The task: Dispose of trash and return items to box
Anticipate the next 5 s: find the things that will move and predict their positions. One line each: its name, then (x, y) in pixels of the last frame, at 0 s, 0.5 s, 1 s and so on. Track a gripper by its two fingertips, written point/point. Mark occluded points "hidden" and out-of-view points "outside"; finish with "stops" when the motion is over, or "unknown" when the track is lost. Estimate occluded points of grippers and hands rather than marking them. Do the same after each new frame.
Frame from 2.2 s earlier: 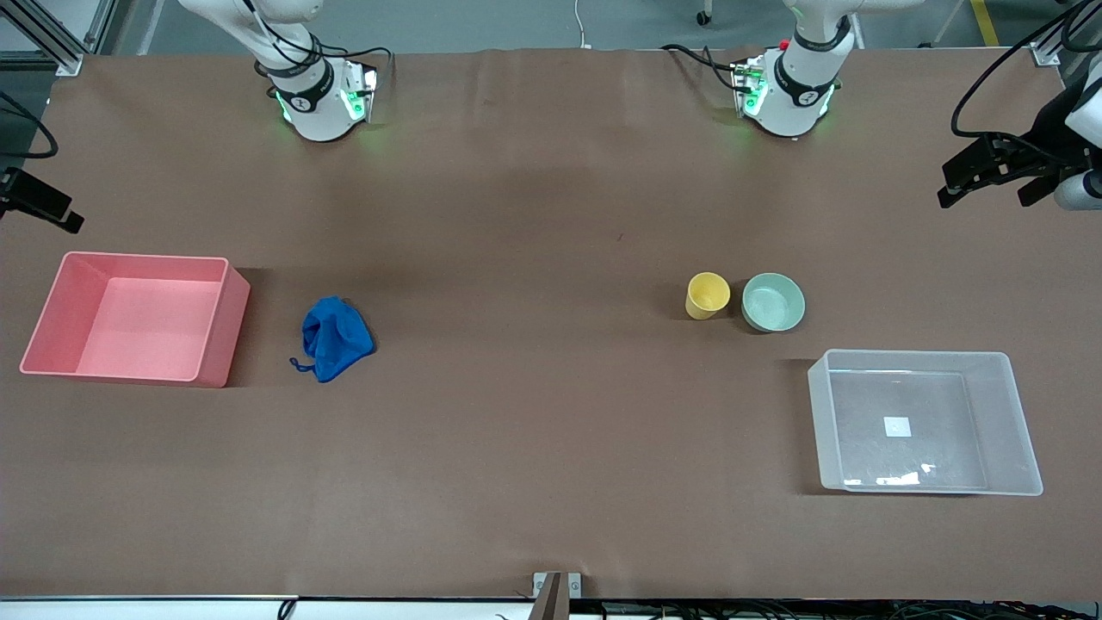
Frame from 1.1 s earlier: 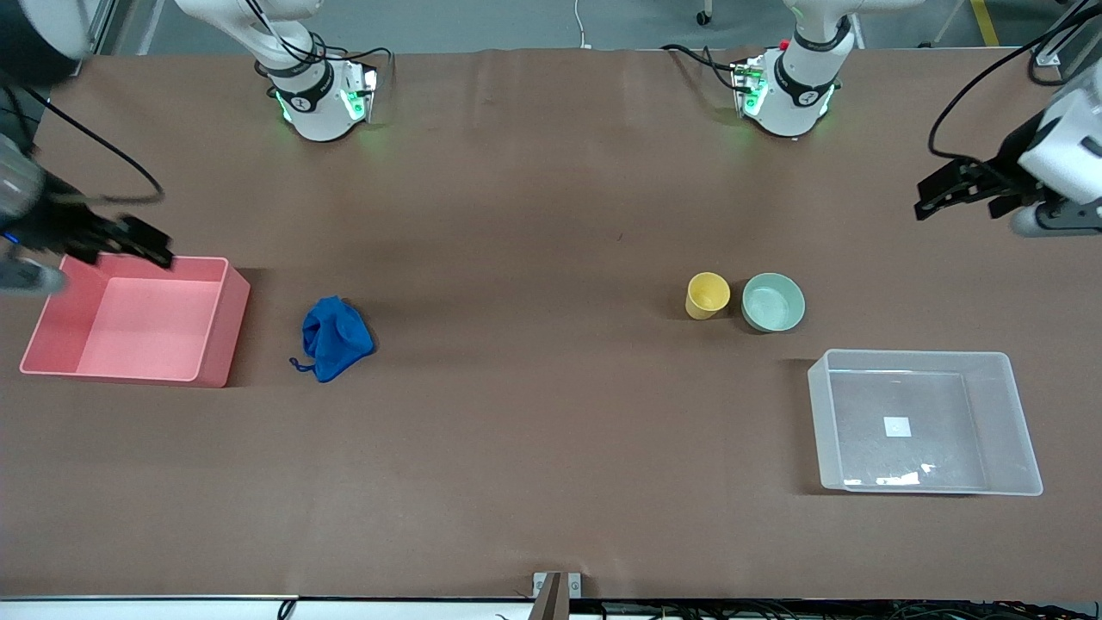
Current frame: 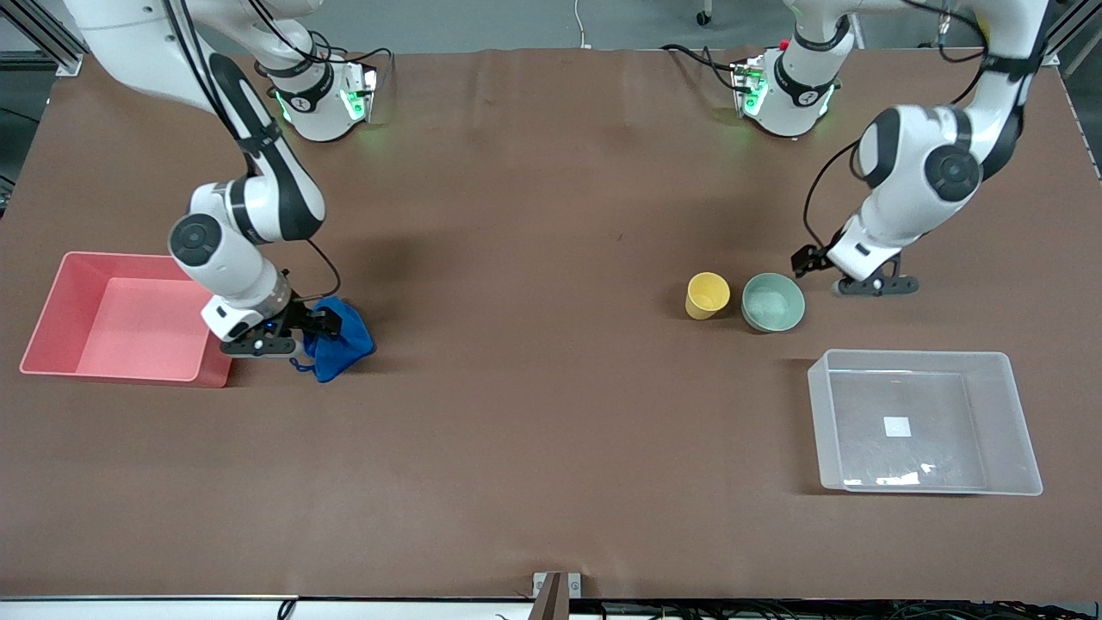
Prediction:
blue cloth: (336, 338) (330, 338) (306, 324) (230, 313) (173, 322) (164, 338) (174, 341) stops
green bowl: (773, 303) (776, 302) (784, 295) (844, 290) (893, 323) (897, 379) (887, 387) (883, 396) stops
robot's left gripper: (800, 272)/(843, 272) (782, 298)/(813, 297) (798, 303)/(800, 303) (880, 281)/(881, 282) (914, 343)/(917, 344) (918, 385)/(920, 385) (904, 391)/(905, 391) (902, 399)/(904, 399) (903, 408)/(921, 408) (963, 387)/(1018, 393) (887, 282)/(941, 292)
robot's right gripper: (293, 337)/(337, 335) (319, 332)/(340, 332) (313, 318)/(316, 318) (221, 298)/(224, 297) (118, 318)/(121, 318) (147, 331)/(152, 330) (119, 339)/(158, 330) (91, 314)/(151, 314) (84, 248)/(150, 254) (2, 191)/(79, 201) (12, 206)/(87, 216)

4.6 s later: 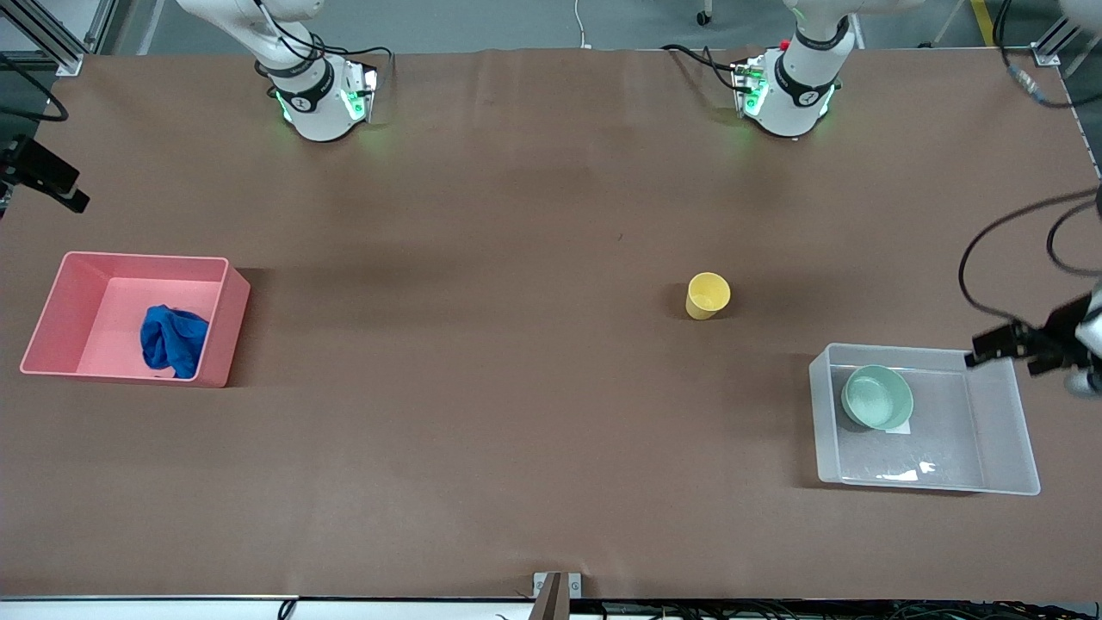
yellow cup: (708, 294) (708, 294) (708, 294) (708, 294) (708, 294) (728, 300) (818, 326) (891, 355) (898, 374) (883, 384) (881, 384)
robot's left gripper: (968, 366)/(1025, 372) (857, 270)/(911, 281) (748, 272)/(798, 283) (708, 292)/(752, 300) (704, 292)/(736, 298) (727, 300)/(728, 301) (842, 325)/(843, 325) (923, 363)/(925, 364) (914, 376)/(916, 376) (898, 383)/(904, 384) (912, 397)/(954, 399)

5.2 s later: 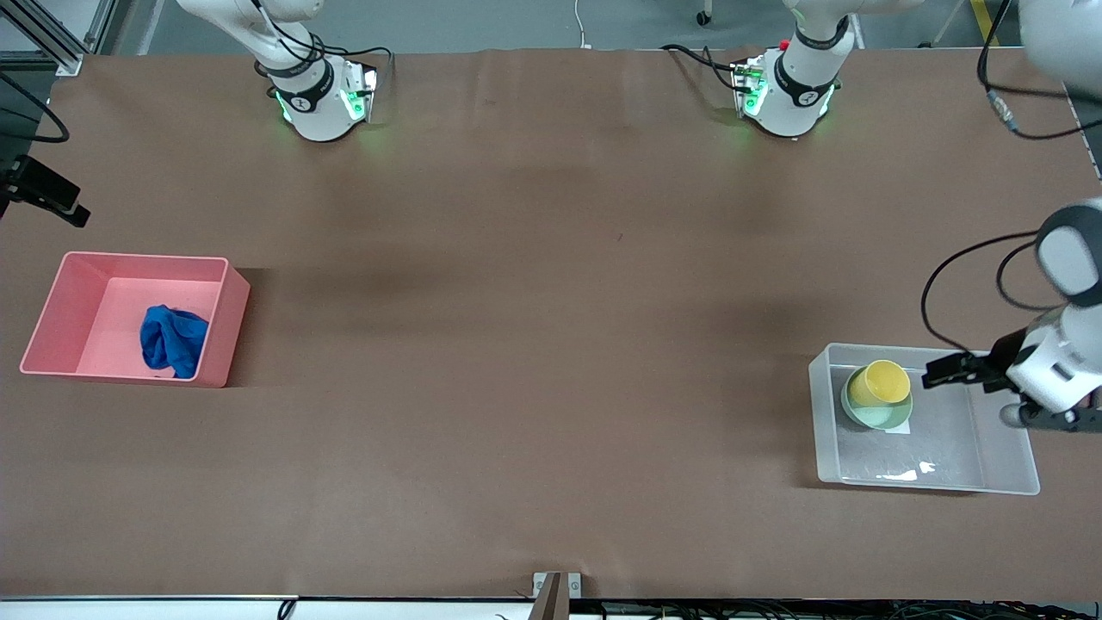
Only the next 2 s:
robot's left gripper: (927, 382)/(982, 385) (931, 285)/(995, 290) (973, 208)/(1050, 215) (964, 194)/(1043, 197) (955, 197)/(1032, 198)

